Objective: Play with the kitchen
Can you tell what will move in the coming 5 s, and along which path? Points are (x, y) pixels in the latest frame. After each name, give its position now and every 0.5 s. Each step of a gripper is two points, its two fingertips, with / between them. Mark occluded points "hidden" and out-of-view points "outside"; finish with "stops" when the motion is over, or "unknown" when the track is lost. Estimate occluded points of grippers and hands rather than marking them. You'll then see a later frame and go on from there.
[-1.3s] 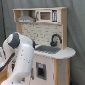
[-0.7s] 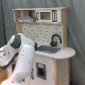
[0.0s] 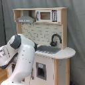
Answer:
white robot gripper: (13, 50)/(15, 56) (13, 51)/(15, 55) (14, 52)/(15, 54) (13, 52)/(15, 54) (13, 52)/(15, 54) (13, 52)/(15, 54) (13, 52)/(15, 54) (13, 53)/(16, 54) (13, 53)/(16, 54) (12, 53)/(16, 54) (11, 53)/(16, 54)

